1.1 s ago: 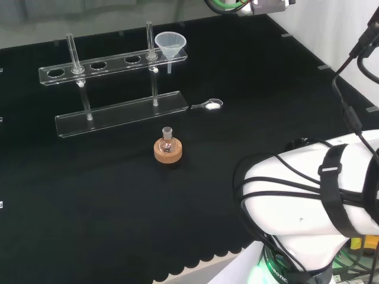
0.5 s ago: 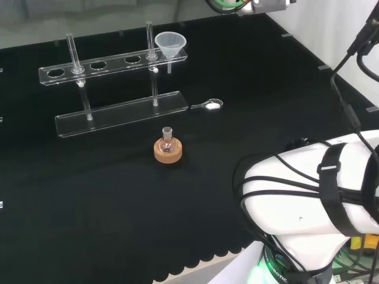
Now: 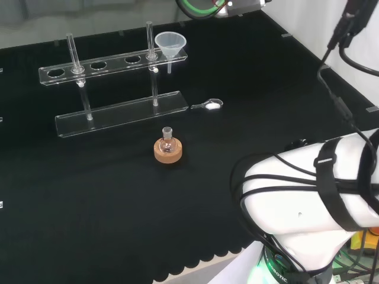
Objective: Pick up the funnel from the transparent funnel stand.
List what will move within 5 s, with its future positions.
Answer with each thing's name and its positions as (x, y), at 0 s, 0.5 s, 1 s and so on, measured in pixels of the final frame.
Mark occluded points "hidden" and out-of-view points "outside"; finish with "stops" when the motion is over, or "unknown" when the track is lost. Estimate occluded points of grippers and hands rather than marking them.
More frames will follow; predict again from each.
robot's hand: outside outside outside outside (174, 7) (170, 19) (168, 28) (169, 32) (169, 34) (167, 38) (169, 38)

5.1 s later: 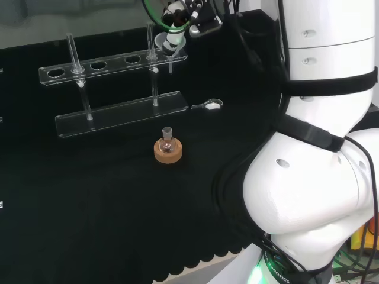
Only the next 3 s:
translucent plastic funnel: (170, 46) (170, 46) (170, 46) (170, 46) (171, 46) (170, 29) (170, 14)
robot's hand: (173, 37) (171, 36) (165, 38) (166, 41) (172, 43) (174, 32) (169, 13)

